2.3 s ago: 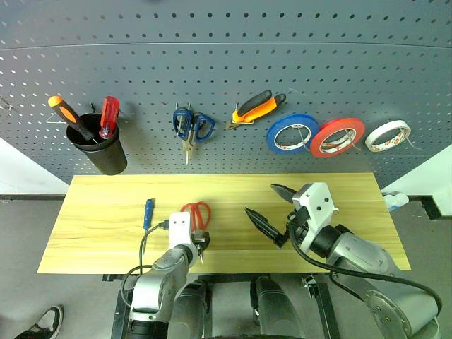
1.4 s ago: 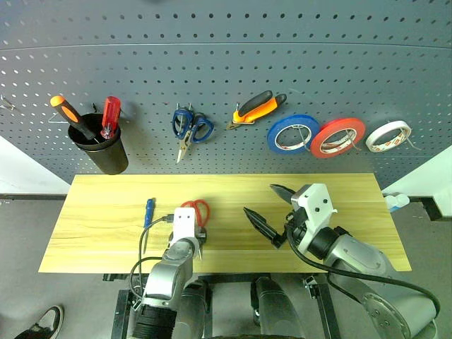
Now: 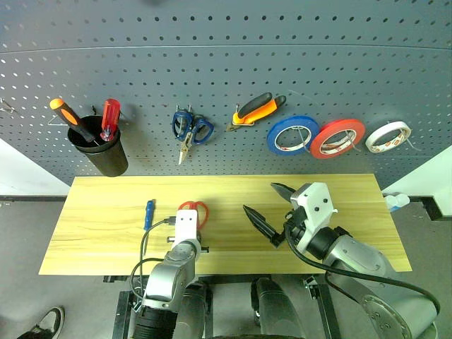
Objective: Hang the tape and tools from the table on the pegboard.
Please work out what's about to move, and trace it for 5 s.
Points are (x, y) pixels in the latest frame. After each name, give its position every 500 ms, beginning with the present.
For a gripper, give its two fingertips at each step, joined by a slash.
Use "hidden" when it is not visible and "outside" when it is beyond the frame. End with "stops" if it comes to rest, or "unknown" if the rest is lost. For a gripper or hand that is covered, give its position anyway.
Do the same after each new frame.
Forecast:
red-handled scissors: (194, 225) (198, 223) (207, 210) (222, 201) (228, 196) (233, 192) (218, 174) (205, 161) (197, 153) (190, 145) (198, 147)
left gripper: (189, 233)/(196, 234) (194, 230)/(200, 232) (201, 217)/(208, 218) (215, 206)/(221, 208) (218, 200)/(226, 205) (222, 195)/(230, 202) (205, 178)/(217, 185) (191, 166)/(206, 173) (183, 159)/(197, 165) (176, 151)/(191, 157) (184, 153)/(198, 157)
right gripper: (243, 205)/(270, 184) (239, 207)/(266, 184) (244, 214)/(268, 187) (249, 218)/(272, 190) (274, 218)/(296, 187) (299, 218)/(320, 184) (304, 214)/(323, 175) (307, 210)/(326, 169) (316, 207)/(336, 166) (323, 205)/(343, 163) (323, 202)/(345, 161)

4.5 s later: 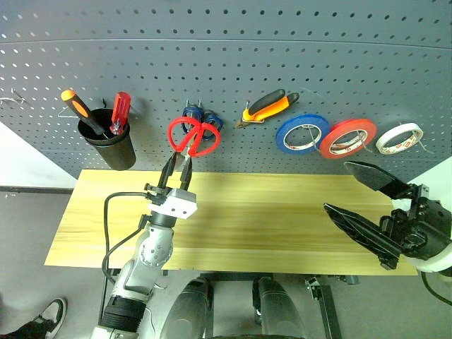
red-handled scissors: (190, 145) (198, 147) (198, 141) (198, 135) stops
blue-handled screwdriver: hidden (153, 218) (153, 218) (153, 218) (153, 218) (153, 218) (153, 218) (154, 218) (155, 218) (157, 218) (163, 218)
left gripper: (176, 151)/(191, 157) (184, 153)/(198, 157) (184, 146)/(197, 152) (184, 144)/(199, 149) (173, 159)/(197, 168) (157, 186)/(179, 191) (141, 213)/(160, 214) (144, 214)/(160, 215) (148, 216)/(160, 216) (152, 217)/(160, 218) (158, 217)/(166, 219)
right gripper: (323, 205)/(343, 163) (323, 202)/(345, 161) (323, 201)/(345, 162) (322, 202)/(345, 162) (322, 203)/(345, 163) (322, 205)/(346, 166) (323, 208)/(347, 169) stops

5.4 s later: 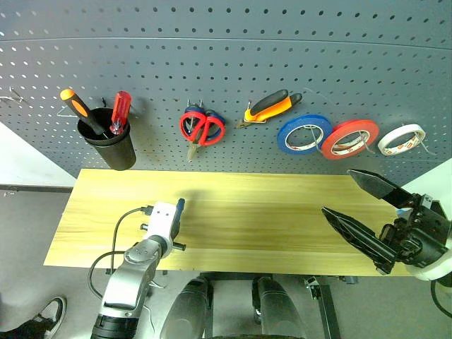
blue-handled screwdriver: (175, 220) (191, 201) (180, 194) (169, 186) (171, 148) (150, 94) (122, 80) (103, 86) (105, 105) (103, 119) (101, 133)
left gripper: (171, 217)/(179, 220) (188, 198)/(196, 203) (177, 191)/(185, 195) (165, 183)/(175, 187) (166, 145)/(178, 150) (143, 95)/(157, 99) (114, 81)/(130, 85) (95, 88)/(111, 92) (104, 105)/(121, 110) (131, 99)/(158, 112) (158, 92)/(195, 113)
right gripper: (321, 208)/(347, 170) (322, 206)/(347, 167) (323, 202)/(349, 164) (325, 197)/(351, 160) (327, 194)/(352, 158) (327, 195)/(351, 159) (329, 192)/(352, 155) (332, 188)/(355, 149) (343, 179)/(366, 136) (334, 180)/(357, 139) (324, 181)/(349, 143)

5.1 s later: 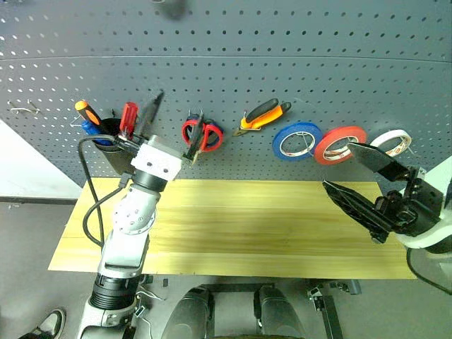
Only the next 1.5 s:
red-handled scissors: (201, 141) (200, 151) (201, 157) (201, 157)
blue-handled screwdriver: (100, 136) (110, 148) (115, 154) (115, 154)
left gripper: (163, 91)/(202, 113) (204, 144)/(230, 163) (204, 176)/(224, 193) (198, 201)/(215, 215)
right gripper: (322, 181)/(347, 143) (274, 208)/(300, 181) (275, 196)/(306, 186) (270, 221)/(295, 214)

